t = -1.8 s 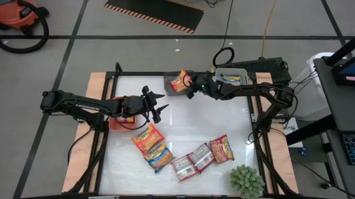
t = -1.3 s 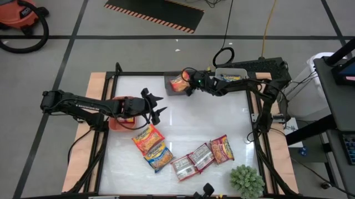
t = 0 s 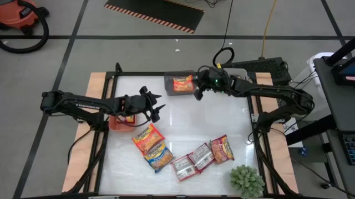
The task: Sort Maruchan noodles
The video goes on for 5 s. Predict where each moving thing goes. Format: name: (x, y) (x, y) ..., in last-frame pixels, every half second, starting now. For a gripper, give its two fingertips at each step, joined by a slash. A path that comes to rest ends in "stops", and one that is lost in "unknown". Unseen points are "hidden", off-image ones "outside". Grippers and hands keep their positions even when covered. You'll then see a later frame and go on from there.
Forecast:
robot's left gripper: (162, 96)/(165, 105) (159, 107)/(163, 115) (159, 121)/(162, 129) (161, 132)/(163, 141) (163, 140)/(164, 150) (164, 141)/(165, 151) (166, 136)/(167, 146) (166, 136)/(167, 146) (166, 136)/(167, 146) (166, 135)/(167, 145) (171, 138)/(172, 148)
robot's right gripper: (192, 80)/(192, 80) (191, 102)/(191, 102) (194, 122)/(195, 121) (195, 141)/(196, 138) (195, 156)/(195, 152) (197, 164)/(197, 161) (199, 171)/(199, 166) (201, 177)/(200, 170) (199, 175)/(199, 169) (199, 170)/(199, 170) (196, 164)/(196, 164)

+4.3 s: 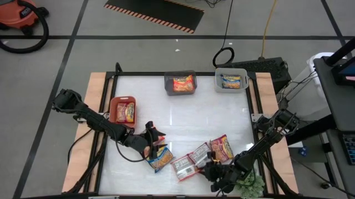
maroon noodle packet: (201, 156) (201, 155) (200, 153) (200, 149) (200, 144) (199, 143) (198, 141) (194, 139) (186, 133) (172, 124) (172, 126)
robot's left gripper: (166, 135)/(167, 145) (168, 136)/(170, 146) (176, 143)/(176, 153) (187, 147)/(186, 157) (194, 143)/(192, 151) (193, 142)/(192, 145) (194, 139)/(192, 144) (193, 142)/(193, 142) (184, 126)/(184, 126) (172, 117)/(172, 117) (169, 121)/(169, 121)
robot's right gripper: (199, 172)/(198, 170) (197, 167)/(197, 167) (196, 163)/(196, 163) (196, 158)/(196, 158) (197, 154)/(197, 154) (196, 150)/(196, 150) (195, 150)/(195, 150) (194, 147)/(194, 147) (196, 138)/(197, 133) (184, 133)/(188, 124) (172, 132)/(176, 123)

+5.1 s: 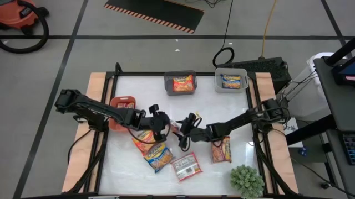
maroon noodle packet: (172, 127) (173, 127) (174, 134) (174, 134) (176, 134) (177, 131) (177, 127) (162, 128) (146, 129) (129, 121) (122, 115)
robot's left gripper: (169, 122)/(169, 122) (169, 125)/(169, 125) (167, 127)/(168, 134) (170, 127)/(172, 138) (174, 127)/(176, 139) (175, 128)/(176, 133) (173, 127)/(174, 131) (169, 126)/(170, 130) (150, 126)/(151, 131) (121, 113)/(121, 117) (119, 113)/(120, 117)
robot's right gripper: (172, 132)/(176, 122) (174, 128)/(176, 124) (175, 136)/(175, 131) (182, 136)/(181, 131) (181, 135)/(180, 131) (181, 132)/(180, 128) (181, 129)/(181, 124) (186, 132)/(186, 127) (191, 139)/(191, 128) stops

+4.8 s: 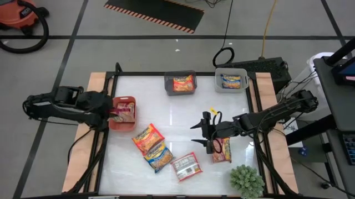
robot's left gripper: (118, 112)/(118, 116) (118, 117)/(118, 121) (118, 114)/(118, 117) (116, 108)/(118, 114) (117, 107)/(119, 114) (121, 116)/(121, 121) (119, 111)/(120, 114) (116, 107)/(118, 109) (119, 105)/(121, 107) (140, 111)/(141, 114) (144, 123)/(145, 127)
robot's right gripper: (191, 139)/(191, 128) (192, 140)/(192, 130) (192, 140)/(191, 130) (192, 140)/(191, 130) (192, 141)/(191, 130) (192, 141)/(191, 130) (192, 141)/(191, 130) (192, 141)/(191, 130) (190, 140)/(189, 129) (191, 149)/(190, 138) (186, 172)/(185, 161)

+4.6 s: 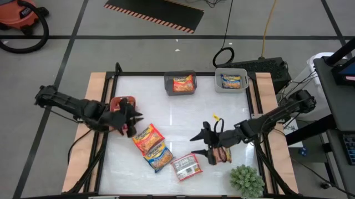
red and white noodle packet: (186, 167) (186, 167) (186, 166) (185, 166) (185, 165) (184, 165) (192, 156) (185, 133) (184, 109) (186, 86) (188, 74)
robot's left gripper: (143, 114)/(144, 118) (144, 124)/(145, 128) (144, 126)/(144, 129) (144, 125)/(144, 129) (145, 123)/(145, 127) (147, 123)/(147, 127) (148, 124)/(149, 128) (153, 127)/(153, 131) (156, 128)/(156, 132) (156, 126)/(156, 130) (157, 112)/(158, 116)
robot's right gripper: (192, 152)/(191, 141) (186, 179)/(185, 167) (197, 180)/(198, 169) (200, 177)/(202, 168) (201, 174)/(203, 167) (199, 167)/(199, 167) (196, 151)/(196, 151) (192, 127)/(192, 127) (191, 102)/(191, 102) (191, 79)/(191, 79) (194, 64)/(194, 64)

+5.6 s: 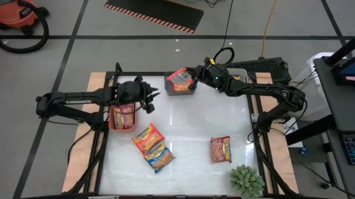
red and white noodle packet: (180, 77) (181, 79) (181, 80) (181, 79) (181, 79) (178, 74) (174, 70) (174, 69) (177, 75) stops
robot's left gripper: (158, 90)/(159, 94) (168, 79)/(172, 87) (170, 77)/(174, 84) (172, 80)/(173, 81) (172, 80)/(172, 80) (166, 74)/(166, 74) (165, 69)/(165, 69) (171, 75)/(171, 75) (171, 79)/(171, 79) stops
robot's right gripper: (185, 67)/(185, 67) (184, 69)/(184, 69) (184, 70)/(184, 70) (184, 70)/(184, 70) (184, 71)/(185, 70) (189, 70)/(191, 67) (198, 69)/(200, 66) stops

